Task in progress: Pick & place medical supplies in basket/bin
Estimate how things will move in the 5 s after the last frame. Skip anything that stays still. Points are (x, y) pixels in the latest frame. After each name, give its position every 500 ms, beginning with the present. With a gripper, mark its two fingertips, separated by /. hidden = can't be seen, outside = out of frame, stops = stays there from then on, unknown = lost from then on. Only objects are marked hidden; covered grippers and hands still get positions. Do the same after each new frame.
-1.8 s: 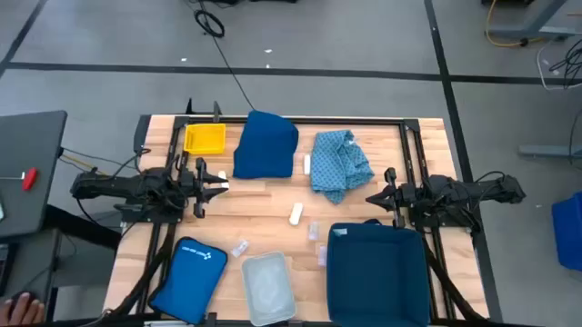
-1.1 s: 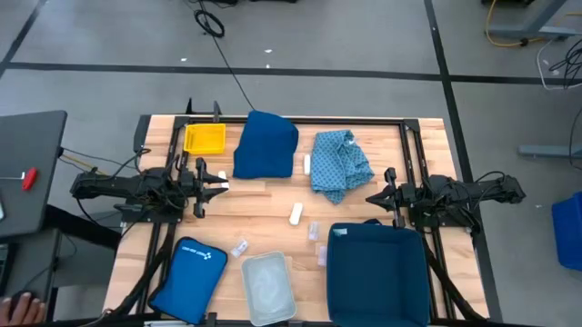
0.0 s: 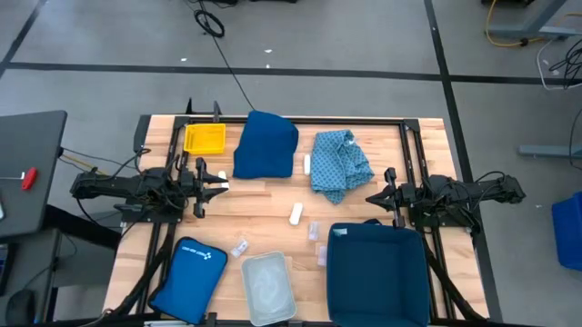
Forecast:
robot's left gripper: (228, 182)/(229, 189) (228, 182)/(228, 189) (228, 182)/(229, 189) (228, 181)/(228, 189) (228, 181)/(228, 189) (228, 181)/(228, 188) (228, 178)/(228, 185) (230, 173)/(231, 188) (238, 163)/(242, 178) (240, 156)/(245, 169) (241, 154)/(247, 167)
robot's right gripper: (365, 201)/(365, 200) (366, 201)/(365, 200) (365, 201)/(365, 200) (366, 201)/(365, 200) (366, 201)/(365, 200) (366, 199)/(366, 198) (365, 192)/(365, 191) (356, 197)/(357, 183) (329, 200)/(328, 185) (311, 218)/(304, 206) (315, 234)/(306, 223)

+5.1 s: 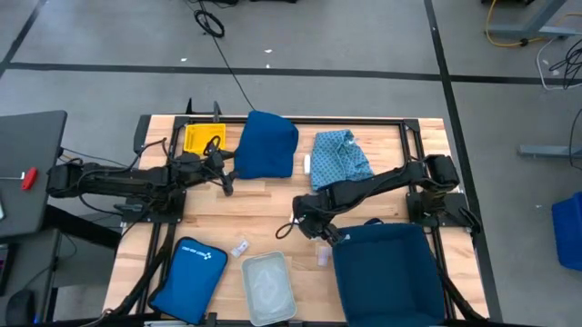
robot's right gripper: (318, 236)/(309, 225) (328, 231)/(319, 220) (317, 226)/(308, 215) (299, 224)/(291, 212) (302, 232)/(292, 221) (315, 230)/(305, 221) (314, 231)/(304, 222) (318, 242)/(312, 229) (317, 239)/(317, 225) stops

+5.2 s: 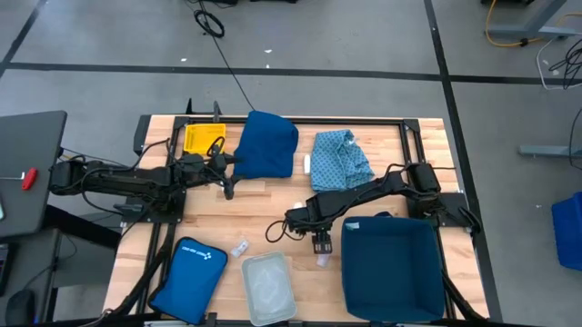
small wrapped gauze roll: hidden (313, 232) hidden hidden (257, 209) (254, 175) stops
robot's left gripper: (245, 160)/(250, 173) (245, 160)/(250, 173) (245, 160)/(250, 173) (247, 159)/(251, 172) (249, 170)/(247, 186) (249, 173)/(246, 189) (253, 167)/(251, 186) (268, 168)/(267, 186) (268, 172)/(267, 182) stops
robot's right gripper: (319, 239)/(318, 226) (322, 237)/(320, 226) (318, 237)/(317, 229) (281, 235)/(279, 226) (251, 212)/(249, 202) (248, 182)/(248, 172) (247, 180)/(246, 170) (247, 179)/(247, 169) (247, 180)/(247, 170) (247, 182)/(247, 169) (250, 181)/(251, 160)

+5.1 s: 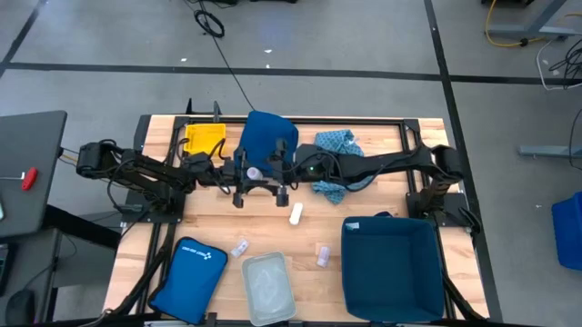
small wrapped gauze roll: (255, 174) (247, 161) (239, 147) (226, 137) (213, 135) (209, 139) hidden hidden hidden (210, 144) (210, 144)
robot's left gripper: (269, 172)/(269, 181) (268, 166)/(268, 174) (254, 147)/(258, 154) (222, 133)/(229, 136) (212, 136)/(219, 138) (208, 141)/(216, 144) (212, 134)/(225, 139) (242, 129)/(249, 140) (260, 162)/(259, 177) (263, 172)/(261, 188) (263, 172)/(262, 188)
robot's right gripper: (253, 184)/(254, 164) (282, 194)/(282, 189) (306, 188)/(306, 188) (303, 186)/(303, 186) (302, 189)/(302, 189) (301, 191)/(301, 191) (301, 192)/(301, 192) (298, 200)/(298, 199) (303, 223)/(298, 211) (307, 235)/(299, 222) (323, 259)/(313, 246)

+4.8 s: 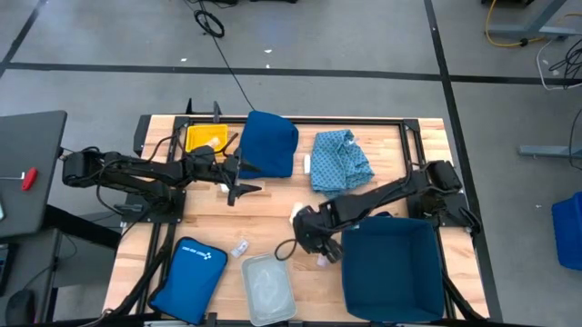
small wrapped gauze roll: (323, 256) hidden hidden hidden hidden hidden hidden hidden (306, 256) (306, 256) hidden
large teal fabric bin: (392, 269) (395, 270) (397, 271) (393, 270) (375, 268) (361, 268) (361, 268) (365, 269) (373, 271) (381, 273) (382, 274)
robot's right gripper: (317, 251)/(308, 238) (330, 264)/(320, 252) (331, 261)/(321, 249) (325, 261)/(315, 249) (301, 255)/(291, 242) (281, 235)/(275, 221) (264, 243)/(260, 229) (274, 240)/(274, 240) (315, 237)/(315, 237) (304, 246)/(304, 246) (305, 256)/(299, 249)

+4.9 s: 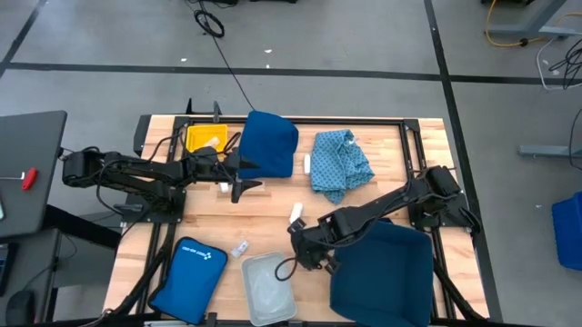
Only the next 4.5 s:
robot's right gripper: (305, 255)/(301, 252) (313, 255)/(303, 245) (311, 252)/(301, 243) (287, 247)/(277, 238) (301, 253)/(290, 245) (310, 254)/(299, 247) (312, 257)/(301, 252) (308, 259)/(301, 255) (305, 251)/(303, 250) (309, 253)/(301, 246)

